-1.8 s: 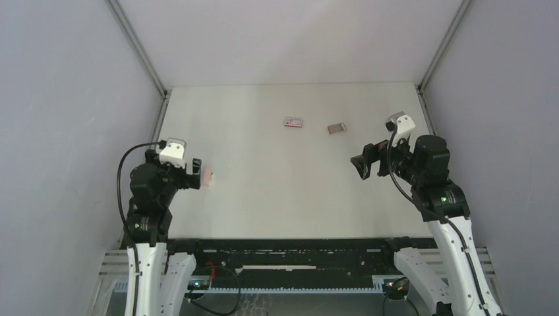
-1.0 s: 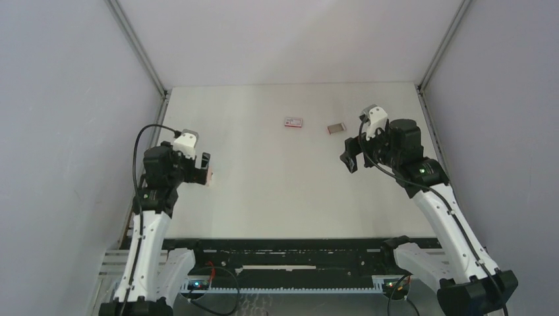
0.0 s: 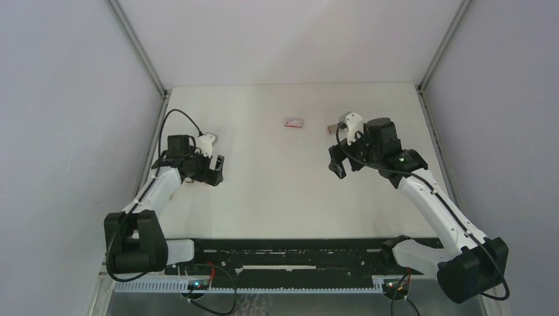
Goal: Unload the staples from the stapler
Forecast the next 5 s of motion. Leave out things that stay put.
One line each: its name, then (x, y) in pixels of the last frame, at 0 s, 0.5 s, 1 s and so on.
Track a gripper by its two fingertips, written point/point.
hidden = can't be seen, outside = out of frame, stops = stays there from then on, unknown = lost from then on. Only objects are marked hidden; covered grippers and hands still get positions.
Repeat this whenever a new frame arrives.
small pink stapler: (207, 177) (207, 177) (207, 177) (207, 177) (207, 177) (216, 171) (240, 164) (272, 163) (284, 163) stops
robot's left gripper: (202, 171)/(222, 179) (203, 170)/(219, 176) (203, 173)/(217, 178) (204, 173)/(214, 176) (207, 174)/(212, 175) (215, 169)/(219, 171) (240, 160)/(242, 163) (271, 157)/(273, 161) (284, 162)/(285, 167) stops
robot's right gripper: (329, 167)/(349, 152) (329, 169)/(349, 153) (329, 170)/(348, 154) (329, 170)/(348, 154) (329, 171)/(347, 154) (325, 172)/(343, 156) (314, 173)/(329, 161) (301, 157)/(311, 158) (293, 159)/(300, 165) (290, 161)/(296, 168) (290, 161)/(295, 167)

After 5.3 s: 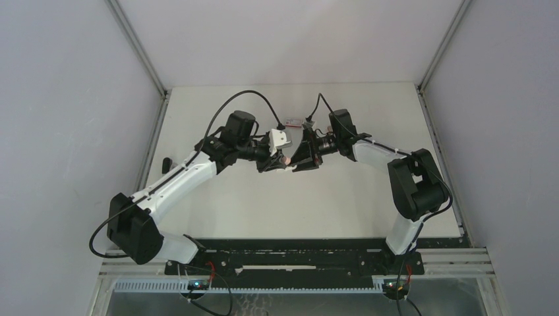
robot's left gripper: (286, 161)/(287, 166) (287, 162)/(288, 167) (287, 163)/(288, 168) (286, 159)/(290, 177) (291, 159)/(294, 170) (294, 162)/(296, 170) (293, 162)/(295, 167) (291, 156)/(293, 160) (287, 152)/(288, 156) (286, 150)/(287, 154) (282, 146)/(288, 158)
robot's right gripper: (287, 165)/(291, 170) (288, 166)/(290, 169) (288, 166)/(290, 168) (288, 166)/(290, 168) (290, 165)/(291, 167) (290, 166)/(292, 168) (292, 166)/(294, 167) (294, 161)/(295, 163) (301, 155)/(301, 157) (303, 152)/(303, 154) (302, 157)/(304, 159)

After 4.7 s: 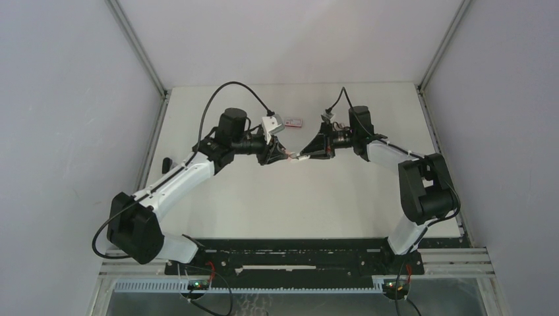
small pink stapler: (295, 156) (296, 161) (296, 163) (293, 168) (289, 172) (287, 175) (286, 176) (285, 178) (285, 178) (282, 170) (278, 161)
robot's left gripper: (285, 150)/(287, 155) (281, 146)/(289, 162) (281, 147)/(290, 164) (286, 157)/(292, 170) (290, 165)/(294, 173) (293, 169)/(294, 173) (293, 172)/(294, 177) (294, 176)/(294, 179) (294, 176)/(294, 179) (287, 168)/(289, 172) (276, 152)/(280, 157)
robot's right gripper: (302, 153)/(303, 155) (302, 159)/(303, 161) (303, 159)/(305, 159) (300, 165)/(302, 165) (298, 169)/(300, 168) (297, 170)/(299, 169) (297, 170)/(299, 169) (296, 172)/(298, 171) (296, 172)/(299, 170) (303, 161)/(312, 158) (317, 149)/(330, 147)

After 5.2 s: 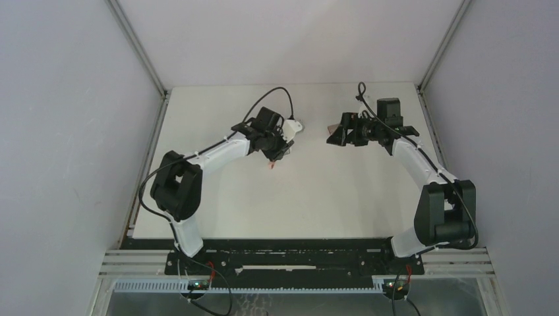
robot's left gripper: (278, 152)/(282, 157) (285, 152)/(288, 159) (290, 161)/(292, 168) (291, 166)/(294, 173) (293, 169)/(295, 175) (290, 166)/(293, 173) (292, 168)/(294, 175) (292, 169)/(294, 175) (292, 166)/(295, 172) (280, 151)/(285, 156) (286, 152)/(291, 157)
robot's right gripper: (328, 140)/(342, 140) (337, 136)/(352, 138) (341, 134)/(356, 137) (344, 133)/(358, 136) (345, 132)/(360, 136) (345, 132)/(359, 136) (345, 132)/(359, 136) (345, 132)/(359, 137) (344, 132)/(358, 137) (324, 144)/(339, 147) (304, 151)/(316, 156)

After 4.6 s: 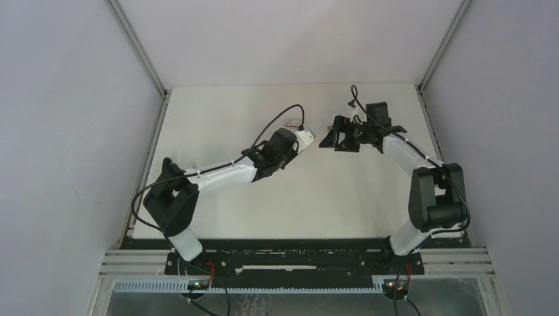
robot's left gripper: (282, 149)/(287, 154) (287, 152)/(291, 158) (286, 153)/(291, 158) (287, 154)/(292, 159) (288, 154)/(293, 159) (287, 155)/(292, 160) (287, 155)/(292, 160) (288, 156)/(293, 161) (287, 158)/(291, 163) (285, 155)/(288, 160) (296, 168)/(297, 174)
robot's right gripper: (321, 145)/(335, 148) (303, 151)/(315, 156) (299, 155)/(311, 159) (297, 158)/(311, 161) (299, 158)/(313, 161) (296, 160)/(311, 162) (296, 162)/(309, 163) (297, 161)/(313, 161) (306, 153)/(322, 155) (323, 143)/(339, 148) (331, 138)/(347, 144)

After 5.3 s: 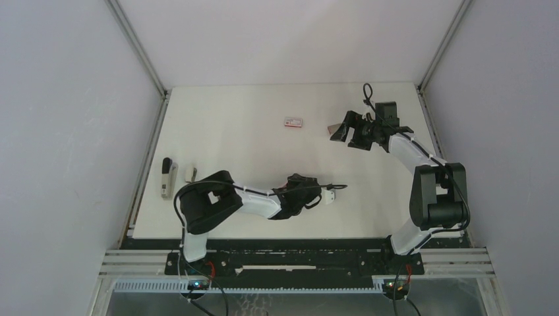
robot's left gripper: (297, 175)/(297, 180) (288, 159)/(292, 164) (285, 152)/(289, 156) (290, 153)/(294, 157) (291, 155)/(295, 159) (291, 154)/(295, 159) (291, 154)/(295, 159) (291, 154)/(295, 158) (290, 153)/(294, 157) (288, 152)/(293, 156) (281, 150)/(285, 153)
robot's right gripper: (331, 138)/(347, 144) (329, 140)/(345, 145) (308, 151)/(324, 153) (300, 157)/(308, 160) (297, 159)/(300, 161) (296, 158)/(298, 159) (296, 159)/(298, 159) (297, 159)/(298, 160) (297, 158)/(298, 159) (297, 159)/(298, 160) (299, 163)/(300, 164)

